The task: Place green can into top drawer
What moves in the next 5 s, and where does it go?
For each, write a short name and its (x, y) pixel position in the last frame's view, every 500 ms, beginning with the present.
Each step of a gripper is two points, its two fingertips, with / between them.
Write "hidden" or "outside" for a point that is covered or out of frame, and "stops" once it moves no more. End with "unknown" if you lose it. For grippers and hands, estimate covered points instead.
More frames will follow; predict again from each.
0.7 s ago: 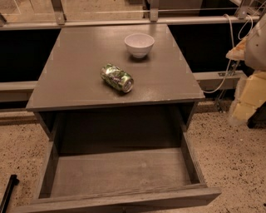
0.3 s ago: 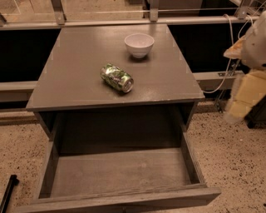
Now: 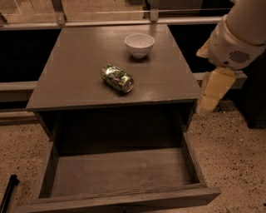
green can: (117, 78) (117, 78) (117, 78) (117, 78) (115, 80) (111, 82) (106, 79) (117, 92) (122, 100) (126, 112) (132, 137)
robot gripper with yellow fingers: (202, 113)/(198, 54) (163, 104)/(163, 51) (133, 99)/(138, 51) (114, 97)/(123, 53) (111, 98)/(119, 63) (109, 97)/(116, 73) (108, 94)/(113, 70) (123, 110)/(123, 81) (129, 117)/(127, 87) (132, 128)/(130, 100) (137, 151)/(135, 126)

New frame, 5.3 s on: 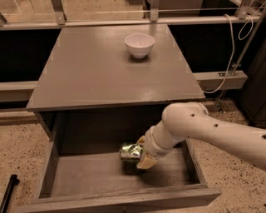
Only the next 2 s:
green can: (135, 154) (134, 159) (134, 161) (134, 162) (135, 163)
robot gripper with yellow fingers: (140, 167)/(138, 144) (140, 171)/(137, 149) (139, 173)/(136, 150) (140, 179)/(135, 147) (144, 187)/(135, 139)

